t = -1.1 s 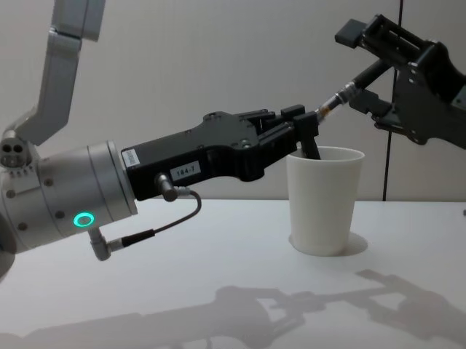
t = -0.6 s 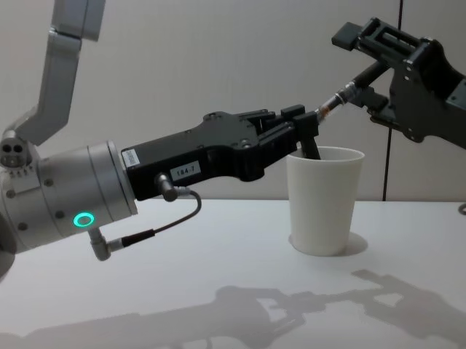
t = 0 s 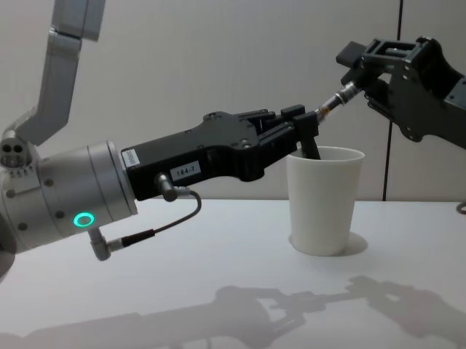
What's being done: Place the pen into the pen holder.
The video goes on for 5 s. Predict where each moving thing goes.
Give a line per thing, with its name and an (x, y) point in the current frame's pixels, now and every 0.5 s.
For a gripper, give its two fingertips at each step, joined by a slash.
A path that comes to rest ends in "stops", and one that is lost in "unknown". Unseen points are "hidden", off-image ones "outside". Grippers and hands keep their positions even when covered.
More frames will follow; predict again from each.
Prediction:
black pen with silver tip: (345, 95) (345, 95) (346, 95) (349, 92) (366, 84) (388, 71) (376, 67) (356, 85) (346, 119) (347, 179) (344, 183)
left gripper: (301, 112)/(313, 123) (301, 112)/(313, 123) (296, 111)/(326, 128) (288, 108)/(334, 135) stops
right gripper: (344, 56)/(348, 79) (347, 62)/(349, 76) (347, 62)/(349, 76) (349, 59)/(351, 73) (366, 54)/(370, 67) (390, 39)/(395, 49) (377, 33)/(384, 41) (353, 52)/(360, 58) (335, 75)/(346, 80) (320, 82)/(350, 95) (316, 78)/(356, 95)

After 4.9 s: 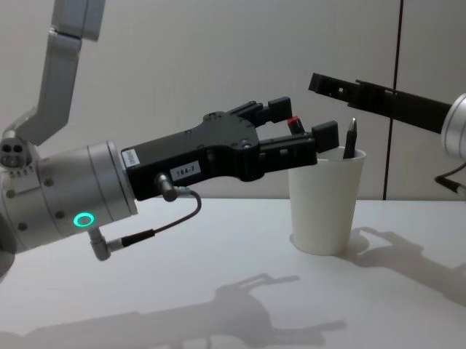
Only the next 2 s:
left gripper: (288, 108)/(334, 135) (288, 108)/(334, 135) (275, 117)/(325, 142) (256, 127)/(309, 150) (226, 136)/(283, 159)
right gripper: (312, 82)/(351, 98) (333, 61)/(374, 80) (345, 88)/(388, 105) (363, 117)/(412, 129) (389, 149)/(449, 151)

